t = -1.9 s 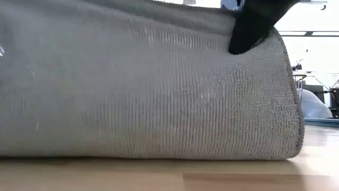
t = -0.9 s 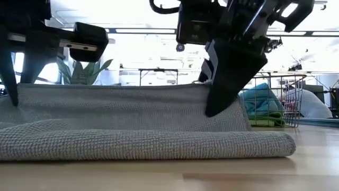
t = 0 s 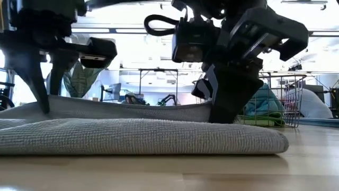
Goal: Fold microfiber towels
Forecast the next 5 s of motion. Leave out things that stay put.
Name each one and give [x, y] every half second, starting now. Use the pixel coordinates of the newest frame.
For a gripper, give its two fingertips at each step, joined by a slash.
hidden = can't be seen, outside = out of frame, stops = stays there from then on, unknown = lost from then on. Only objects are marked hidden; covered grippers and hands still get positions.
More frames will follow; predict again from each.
gray microfiber towel: [138, 129] [133, 126] [130, 123] [131, 125] [132, 126] [132, 126] [131, 127] [130, 127] [131, 127] [135, 128] [147, 128]
robot's left gripper: [44, 104]/[44, 104] [65, 105]/[65, 105] [83, 102]/[83, 102] [94, 109]/[93, 110] [115, 90]/[102, 98] [96, 85]/[81, 93] [79, 93]/[64, 99] [77, 106]/[63, 112] [84, 100]/[70, 106] [78, 114]/[65, 120] [88, 97]/[78, 103]
robot's right gripper: [213, 140]/[213, 140] [209, 128]/[209, 128] [211, 127]/[211, 127] [217, 129]/[215, 127] [216, 107]/[215, 105] [206, 95]/[207, 94] [201, 101]/[203, 101] [205, 122]/[207, 122] [220, 141]/[221, 139] [221, 142]/[221, 139] [222, 138]/[222, 136]

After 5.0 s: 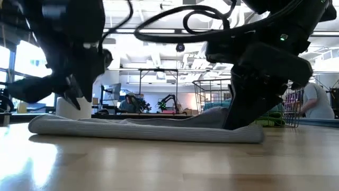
gray microfiber towel: [147, 128] [149, 128] [152, 128] [151, 128] [151, 128] [168, 124] [189, 120] [152, 112] [116, 103] [103, 103] [95, 100]
robot's left gripper: [88, 97]/[78, 103] [88, 92]/[72, 97] [96, 108]/[82, 113] [78, 121]/[62, 126] [78, 122]/[62, 126] [88, 117]/[71, 122] [83, 81]/[64, 82] [42, 10]/outside [46, 16]/[22, 8] [74, 59]/[62, 57] [84, 76]/[73, 73]
robot's right gripper: [222, 138]/[222, 136] [230, 119]/[232, 113] [253, 101]/[254, 101] [254, 120]/[248, 115] [253, 140]/[246, 132] [257, 131]/[257, 131] [256, 82]/[256, 82] [158, 75]/[158, 75] [132, 59]/[132, 59] [115, 61]/[115, 61] [107, 48]/[107, 48]

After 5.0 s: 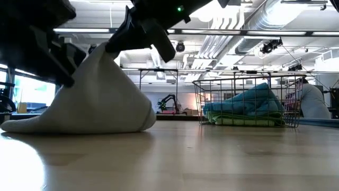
gray microfiber towel: [95, 100] [98, 109] [106, 112] [79, 104] [73, 103] [73, 104] [66, 101] [73, 107] [73, 112] [68, 117] [81, 121]
robot's left gripper: [84, 76]/[73, 73] [106, 84]/[93, 81] [88, 73]/[68, 65] [35, 71]/[18, 65] [35, 59]/[17, 51] [35, 63]/[16, 56] [37, 59]/[15, 52] [65, 94]/[55, 98] [68, 93]/[60, 97] [63, 96]/[54, 100] [52, 102]/[41, 105]
robot's right gripper: [107, 48]/[107, 48] [122, 61]/[122, 61] [132, 71]/[132, 71] [66, 39]/[66, 39] [73, 38]/[73, 38] [50, 45]/[50, 45] [62, 30]/[62, 30] [59, 40]/[59, 40] [55, 52]/[55, 52] [42, 72]/[43, 72] [44, 68]/[58, 66]

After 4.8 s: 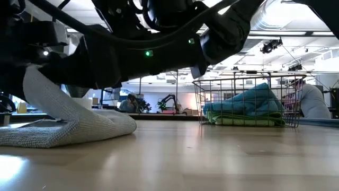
gray microfiber towel: [65, 120] [107, 122] [149, 123] [191, 125] [212, 126] [212, 129] [211, 131] [209, 129] [217, 113] [233, 79] [235, 73]
robot's left gripper: [58, 99]/[49, 102] [45, 102]/[33, 106] [55, 72]/[42, 71] [57, 67]/[44, 65] [95, 45]/[87, 42] [89, 42]/[79, 38] [89, 41]/[78, 38] [89, 41]/[78, 37] [81, 38]/[68, 33] [94, 39]/[86, 37] [110, 47]/[106, 46]
robot's right gripper: [36, 74]/[46, 74] [80, 68]/[92, 71] [91, 127]/[104, 127] [211, 134]/[208, 129] [217, 83]/[213, 83] [160, 127]/[165, 121] [160, 147]/[166, 137] [166, 150]/[169, 145] [172, 104]/[172, 104] [214, 57]/[214, 57] [223, 61]/[223, 61]

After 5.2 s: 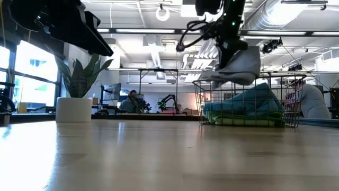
gray microfiber towel: [236, 70] [238, 85] [237, 91] [237, 97] stops
yellow microfiber towel: hidden hidden hidden hidden hidden hidden [36, 125] [36, 125] [63, 123] [119, 121] [158, 120]
robot's left gripper: [112, 48]/[108, 47] [111, 48]/[107, 48] [111, 48]/[107, 48] [113, 49]/[111, 48] outside outside [124, 100]/[120, 95] [42, 81]/[27, 73] [5, 128]/outside [145, 114]/[142, 116] [123, 76]/[117, 72]
robot's right gripper: [222, 67]/[222, 67] [219, 81]/[219, 81] [220, 85]/[219, 84] [228, 72]/[228, 70] [223, 49]/[223, 48] [239, 22]/[238, 24] outside [229, 19]/[232, 19] [221, 54]/[223, 50] [255, 67]/[251, 65] [217, 69]/[216, 65]

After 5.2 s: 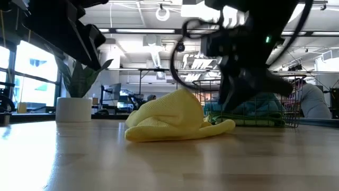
yellow microfiber towel: [174, 119] [171, 120] [171, 121] [171, 121] [172, 121] [172, 121] [172, 121] [173, 101] [177, 89] stops
robot's left gripper: [100, 63]/[91, 58] [105, 56]/[101, 51] [113, 60]/[111, 56] [114, 59]/[112, 56] [114, 59]/[112, 56] [114, 59]/[112, 56] [116, 59]/[113, 56] [137, 39]/[141, 39] [167, 2]/[173, 0] [171, 11]/[177, 9] [175, 25]/[182, 23]
robot's right gripper: [223, 108]/[219, 101] [205, 125]/[202, 119] [196, 122]/[193, 117] [185, 116]/[182, 111] [187, 116]/[184, 111] [184, 125]/[182, 120] [184, 108]/[184, 108] [182, 60]/[182, 60] [183, 21]/[183, 21] [179, 12]/[179, 12] [181, 16]/[181, 16]

